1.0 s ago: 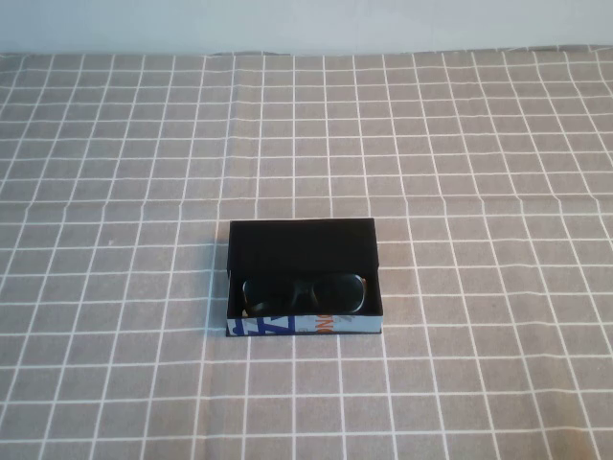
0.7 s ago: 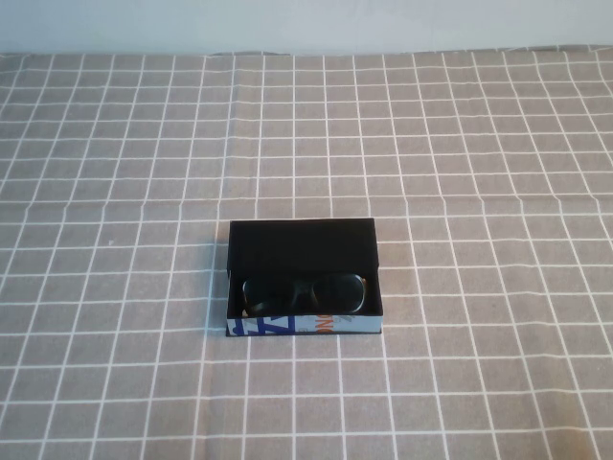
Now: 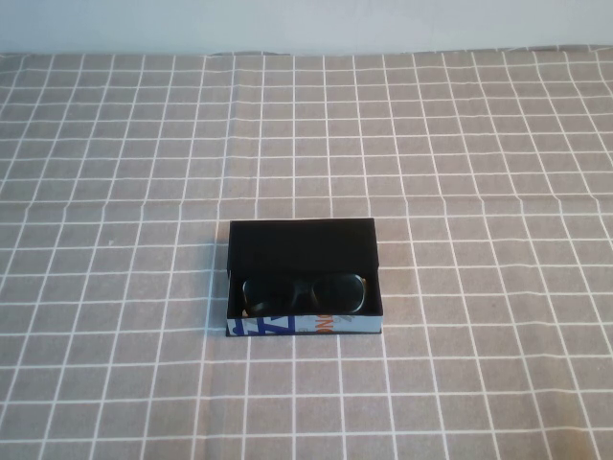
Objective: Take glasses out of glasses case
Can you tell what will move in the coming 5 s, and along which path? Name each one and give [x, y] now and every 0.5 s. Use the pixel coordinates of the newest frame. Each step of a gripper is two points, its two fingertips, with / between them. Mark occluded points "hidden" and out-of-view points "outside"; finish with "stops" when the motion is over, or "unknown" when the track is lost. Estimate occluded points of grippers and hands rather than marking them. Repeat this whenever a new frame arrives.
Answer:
black-framed glasses: [304, 294] [304, 294] [304, 294] [304, 294] [304, 298] [305, 302] [307, 305] [307, 304] [307, 309] stops
robot's right gripper: outside outside outside outside [432, 241]/[432, 241] [323, 289]/[325, 280] [310, 302]/[308, 272] [306, 304]/[304, 274] [309, 313]/[306, 284] [307, 318]/[305, 290] [307, 318]/[306, 303]

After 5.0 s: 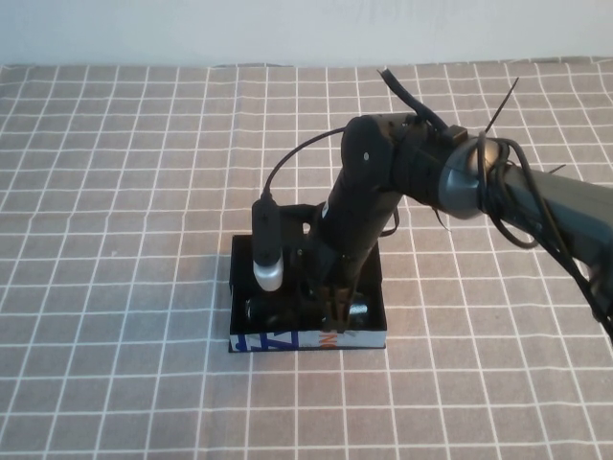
black-framed glasses: [306, 310] [367, 255] [427, 199] [442, 284] [444, 319] [440, 321] stops
robot's right gripper: [307, 318]/[306, 303] [279, 225]/[279, 221] [417, 190]/[421, 188] [443, 293]/[447, 294] [436, 306]/[462, 311] [490, 309]/[494, 309] outside outside outside outside outside

